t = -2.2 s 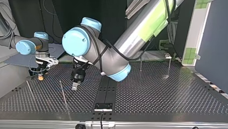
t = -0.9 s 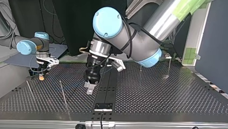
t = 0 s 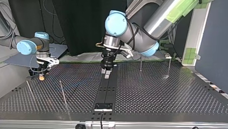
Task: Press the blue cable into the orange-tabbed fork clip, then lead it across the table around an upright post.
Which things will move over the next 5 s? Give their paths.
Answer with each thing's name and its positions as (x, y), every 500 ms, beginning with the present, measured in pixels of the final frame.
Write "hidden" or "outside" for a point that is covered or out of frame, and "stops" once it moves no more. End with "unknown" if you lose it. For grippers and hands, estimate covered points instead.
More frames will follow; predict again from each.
blue cable: (98, 76) (98, 75) (99, 74) (100, 74) stops
robot's left gripper: (105, 76) (112, 66) (119, 57) (124, 53) (132, 49) (131, 47) (127, 51) (118, 50) (109, 45) (106, 45) (103, 51)
robot's right gripper: (44, 77) (45, 77) (50, 73) (51, 71) (51, 71) (52, 71) (54, 66) stops

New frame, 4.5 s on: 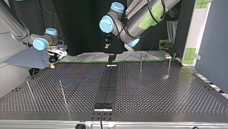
blue cable: (100, 72) (100, 72) (100, 73) (100, 73) (100, 72) (100, 72) (100, 72) (100, 73) (99, 74) (99, 77) (99, 80)
robot's left gripper: (106, 45) (103, 51) (97, 65) (94, 72) (81, 74) (76, 87) (72, 89) (78, 80) (85, 75) (87, 83) (88, 86)

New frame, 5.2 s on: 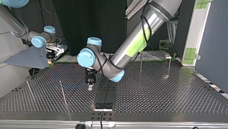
robot's left gripper: (90, 87) (92, 89) (94, 91) (94, 91) (94, 90) (99, 87) (101, 87) (91, 86) (80, 82) (76, 80) (75, 78)
robot's right gripper: (51, 61) (51, 60) (54, 57) (53, 55) stops

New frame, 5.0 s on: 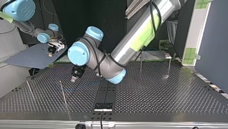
robot's left gripper: (75, 78) (79, 78) (82, 81) (85, 82) (88, 80) (98, 77) (107, 71) (111, 62) (112, 54) (117, 44) (121, 36)

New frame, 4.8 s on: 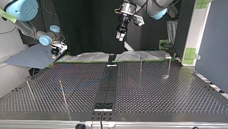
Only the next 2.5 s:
robot's left gripper: (120, 39) (122, 32) stops

